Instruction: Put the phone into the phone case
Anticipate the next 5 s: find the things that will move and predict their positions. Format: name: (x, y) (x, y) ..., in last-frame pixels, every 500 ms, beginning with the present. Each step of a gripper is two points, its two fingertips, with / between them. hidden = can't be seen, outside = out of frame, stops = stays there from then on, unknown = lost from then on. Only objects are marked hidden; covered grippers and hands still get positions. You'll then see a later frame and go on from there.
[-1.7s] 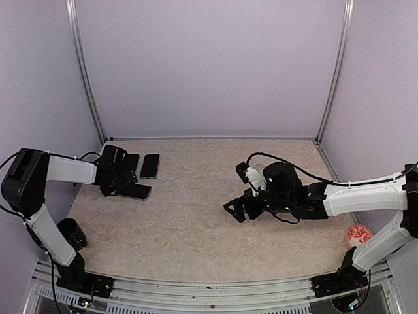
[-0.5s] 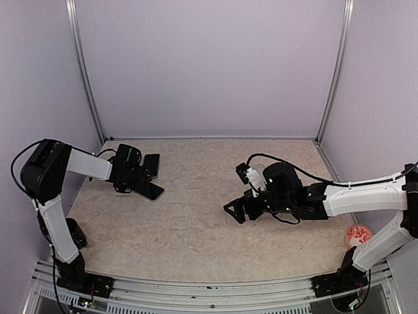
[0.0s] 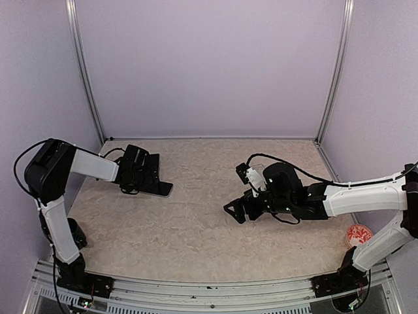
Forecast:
black smartphone: (155, 188) (165, 187) (174, 186) (183, 186) (194, 191) (204, 197) (206, 198) (206, 198) (213, 200) (224, 206) (231, 211)
robot's left gripper: (136, 185)/(157, 178) (144, 184)/(165, 177) (156, 182)/(178, 177) (167, 176)/(188, 171) (182, 178)/(204, 174) (203, 180)/(223, 178) (186, 179)/(208, 175) (186, 193)/(209, 189) (205, 191)/(227, 188) (227, 195)/(247, 194) (228, 197)/(246, 197)
robot's right gripper: (225, 207)/(245, 194) (225, 208)/(245, 194) (225, 208)/(245, 194) (225, 208)/(245, 194) (226, 206)/(247, 193) (229, 206)/(249, 193) (231, 204)/(251, 192) (230, 205)/(248, 194) (236, 195)/(255, 185) (244, 190)/(264, 180) (249, 190)/(269, 178)

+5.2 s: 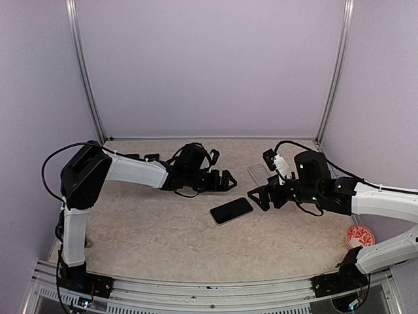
black smartphone: (231, 211) (231, 211) (231, 211) (231, 211) (231, 210) (231, 203) (233, 200) stops
robot's left gripper: (217, 187)/(237, 185) (199, 190)/(220, 186) (190, 189)/(212, 183) (191, 187)/(212, 182) (191, 188)/(212, 182) (188, 190)/(209, 185) (185, 188)/(205, 182) (186, 188)/(207, 181) (188, 190)/(209, 183) stops
robot's right gripper: (249, 193)/(269, 180) (238, 221)/(249, 206) (229, 240)/(239, 225) (221, 237)/(232, 223) (216, 238)/(228, 223) (210, 229)/(224, 213) (210, 221)/(223, 204) (225, 205)/(236, 186) (235, 204)/(244, 184) (235, 206)/(243, 187) (236, 208)/(243, 191)

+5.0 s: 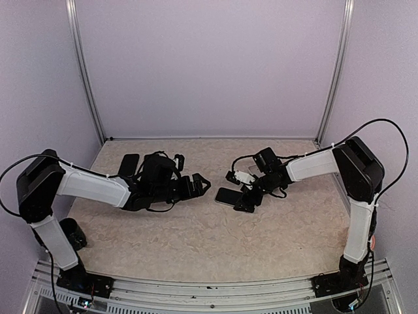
black smartphone: (235, 199) (235, 199) (234, 200) (231, 201) (228, 203) (224, 203) (223, 202) (223, 201) (221, 203) (218, 201) (212, 192)
robot's left gripper: (189, 191)/(210, 185) (190, 193)/(210, 186) (188, 189)/(207, 182) (195, 192)/(212, 185) (197, 198)/(212, 190) (205, 201)/(215, 195) (211, 200)/(213, 199) (213, 198)/(214, 198) (210, 202)/(211, 201) (206, 199)/(207, 198) (199, 190)/(200, 190)
robot's right gripper: (236, 208)/(243, 191) (236, 206)/(241, 192) (235, 208)/(240, 194) (233, 212)/(237, 197) (229, 215)/(234, 197) (225, 215)/(229, 196) (224, 214)/(229, 195) (225, 213)/(229, 194) (224, 203)/(234, 177) (247, 174)/(263, 162) (250, 180)/(263, 172)

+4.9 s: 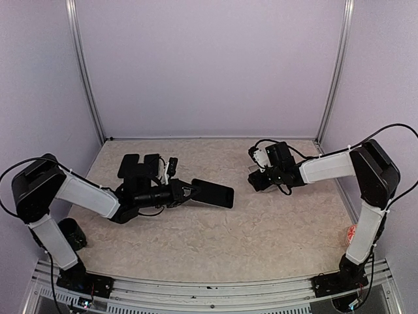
black smartphone: (212, 193) (206, 183) (204, 186) (199, 180) (179, 173) (174, 170) (177, 175) (183, 181) (196, 182) (213, 184) (223, 186)
clear phone case: (262, 177) (262, 177) (261, 177) (241, 184) (220, 199) (214, 211) (214, 214) stops
robot's left gripper: (199, 190)/(200, 190) (192, 180)/(193, 180) (191, 183)/(192, 183) (187, 180)/(188, 179) (166, 174)/(167, 173) (160, 170)/(161, 169) (163, 174)/(164, 173) (170, 181)/(170, 181) (179, 179)/(180, 179) (201, 182)/(201, 182) (209, 185)/(209, 185)
robot's right gripper: (250, 180)/(263, 172) (253, 184)/(263, 179) (256, 184)/(257, 183) (246, 192)/(246, 192) (224, 209)/(224, 209) (219, 221)/(219, 220) (219, 225)/(221, 219) (220, 211)/(230, 192) (229, 200)/(236, 191) (229, 191)/(233, 186) (232, 191)/(232, 188)

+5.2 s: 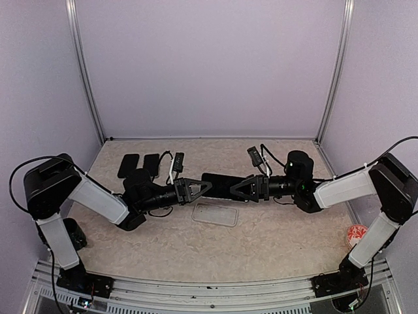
black smartphone: (225, 187) (226, 185) (226, 185) (225, 186) (225, 184) (225, 185) (224, 186) (225, 192) (226, 198) (228, 200) (227, 203)
robot's left gripper: (211, 185)/(211, 185) (210, 182)/(211, 182) (211, 183)/(211, 183) (210, 184)/(210, 184) (210, 183)/(210, 182) (209, 182)/(209, 182) (209, 182)/(209, 182) (197, 183)/(200, 181) (193, 186)/(198, 182) (186, 194)/(194, 188) (187, 204)/(197, 196)
robot's right gripper: (231, 190)/(230, 187) (228, 192)/(227, 189) (227, 192)/(227, 191) (227, 193)/(227, 191) (229, 191)/(227, 188) (230, 189)/(229, 188) (228, 189)/(228, 189) (228, 196)/(228, 196) (229, 201)/(229, 201) (230, 202)/(231, 203) (229, 208)/(229, 209)

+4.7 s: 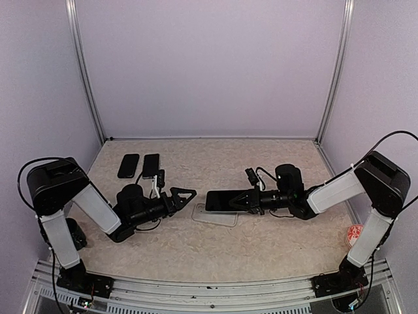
black smartphone: (228, 201) (226, 204) (225, 207) (223, 210) (220, 210) (217, 210) stops
robot's left gripper: (186, 200)/(195, 193) (189, 203)/(199, 196) (192, 208)/(203, 200) (193, 210)/(205, 202) (194, 210)/(206, 202) (197, 213)/(208, 205) (191, 207)/(205, 199) (193, 212)/(208, 205) (195, 210)/(209, 203) stops
robot's right gripper: (230, 203)/(231, 204) (226, 207)/(227, 207) (225, 209)/(226, 210) (224, 212)/(224, 213) (220, 212)/(221, 213) (218, 212)/(219, 213) (218, 212)/(219, 213) stops

